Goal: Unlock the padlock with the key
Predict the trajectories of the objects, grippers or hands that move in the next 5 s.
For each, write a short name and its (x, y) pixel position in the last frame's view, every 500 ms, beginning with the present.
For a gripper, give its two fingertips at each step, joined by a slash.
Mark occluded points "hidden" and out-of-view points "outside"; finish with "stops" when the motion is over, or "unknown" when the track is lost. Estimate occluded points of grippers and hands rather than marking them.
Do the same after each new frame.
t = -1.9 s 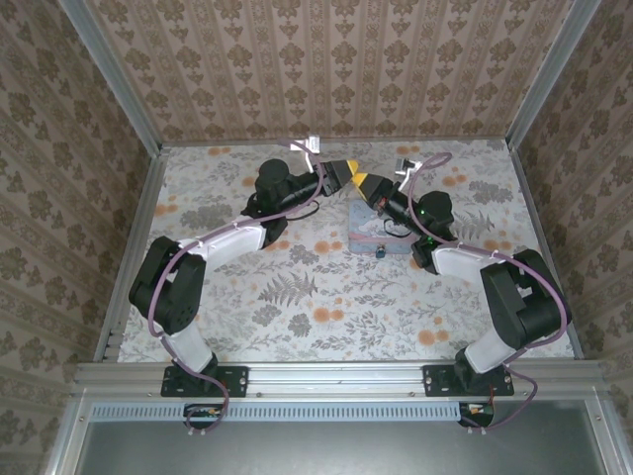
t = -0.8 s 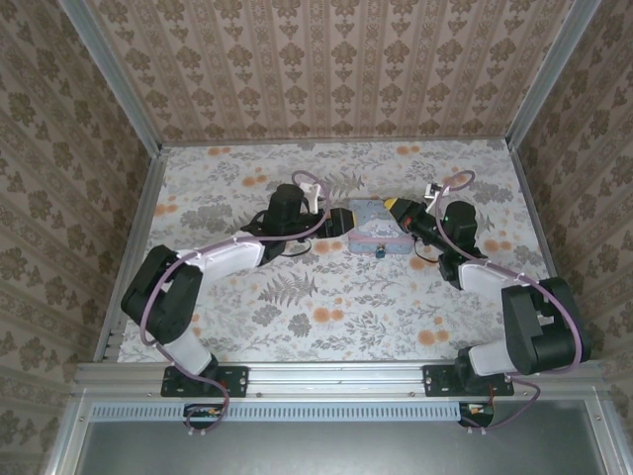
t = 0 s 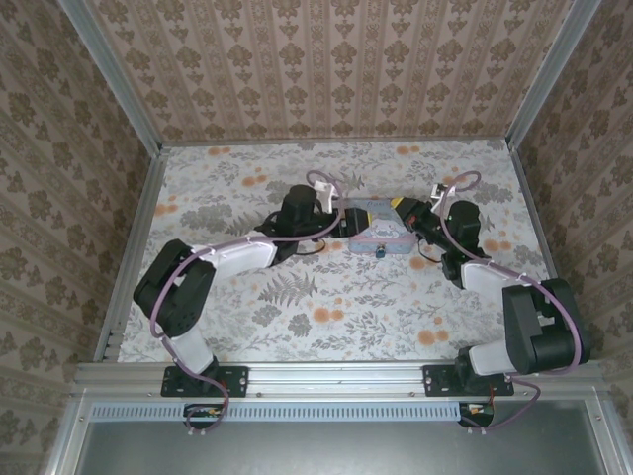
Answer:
light blue cartoon tin box: (380, 227) (382, 227) (384, 220) (383, 218) (386, 214) stops
robot's left gripper: (357, 220)/(371, 219) (369, 261)/(385, 264) (371, 249)/(387, 255) (368, 246)/(385, 255) (374, 239)/(389, 245) (375, 239)/(392, 246) (380, 240)/(396, 244) (380, 238)/(395, 239) stops

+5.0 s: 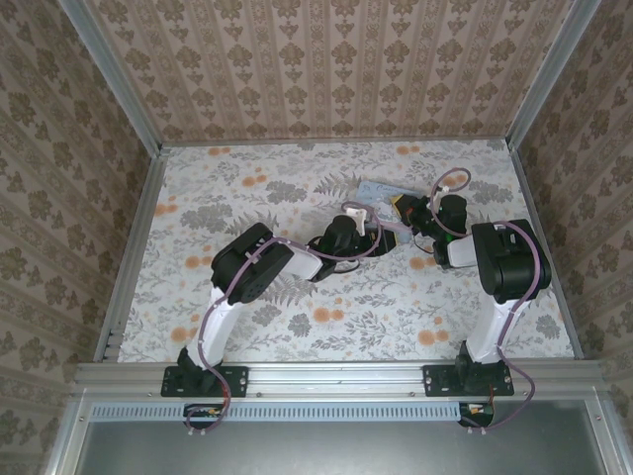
light blue cartoon tin box: (385, 212) (385, 211) (385, 211) (381, 209) (376, 208) (372, 211) (368, 213) stops
robot's left gripper: (384, 240)/(396, 239) (384, 239)/(393, 238) (385, 239)/(389, 238) (382, 238)/(383, 238) (364, 236)/(365, 235) (354, 238)/(355, 238) (357, 238)/(358, 237) stops
robot's right gripper: (393, 200)/(393, 201) (393, 200)/(393, 200) (393, 200)/(393, 200) (394, 202)/(394, 202) (382, 245)/(382, 245) (372, 262)/(372, 262) (372, 258)/(373, 258) (372, 250)/(373, 251) stops

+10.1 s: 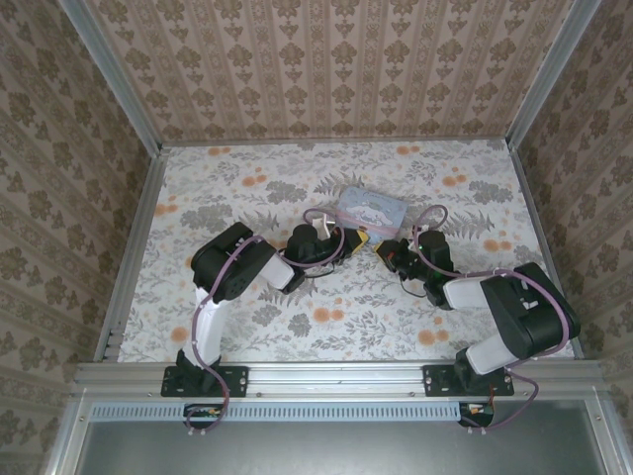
robot's right gripper: (375, 248)/(375, 249) (374, 247)/(375, 247) (374, 245)/(374, 245) (375, 242)/(375, 243) (375, 238)/(375, 238) (373, 241)/(374, 242) (373, 239)/(373, 240) (369, 234)/(369, 234) (366, 232)/(367, 232) (364, 228)/(369, 243) (365, 244)/(379, 249)

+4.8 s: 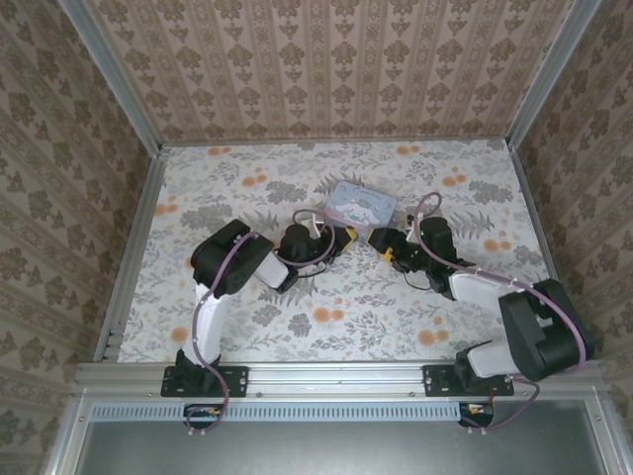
robot's left gripper: (353, 237)/(354, 236) (353, 240)/(353, 239) (356, 243)/(357, 242) (355, 243)/(356, 242) (355, 242)/(356, 241) (355, 240)/(355, 239) (357, 242)/(357, 240) (350, 252)/(356, 242) (342, 245)/(350, 235) (328, 216)/(342, 209) (309, 203)/(326, 198)
robot's right gripper: (367, 238)/(378, 250) (359, 254)/(373, 253) (356, 253)/(368, 249) (355, 253)/(364, 248) (358, 248)/(365, 244) (361, 244)/(362, 244) (353, 252)/(367, 246) (364, 241)/(378, 243) (368, 218)/(381, 223) (371, 236)/(381, 240) (366, 235)/(375, 238)

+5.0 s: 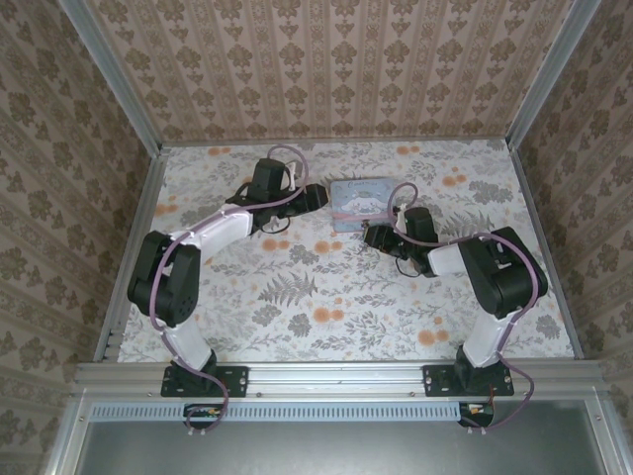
light blue cartoon tin box: (363, 205) (363, 205) (361, 204) (363, 209) (369, 210) (373, 209) (375, 207) (376, 204) (377, 201) (375, 199) (373, 196)
small blue padlock with key: (366, 235) (366, 235) (365, 235) (372, 237) (378, 236) (383, 234) (386, 231) (389, 226) (391, 222) (393, 216) (402, 210)
robot's left gripper: (309, 203)/(326, 198) (307, 207)/(324, 202) (306, 199)/(324, 194) (322, 199)/(343, 202) (327, 212)/(348, 219) (331, 212)/(352, 220) (335, 211)/(355, 218) (336, 211)/(355, 217) (339, 211)/(357, 217) (340, 217)/(356, 223) (334, 232)/(350, 239)
robot's right gripper: (366, 235)/(375, 238) (365, 235)/(371, 238) (365, 236)/(367, 236) (372, 240)/(374, 241) (378, 240)/(379, 240) (380, 236)/(381, 237) (385, 232)/(386, 232) (386, 227)/(387, 227) (391, 225)/(392, 226) (395, 210)/(396, 211) (405, 210)/(406, 211)

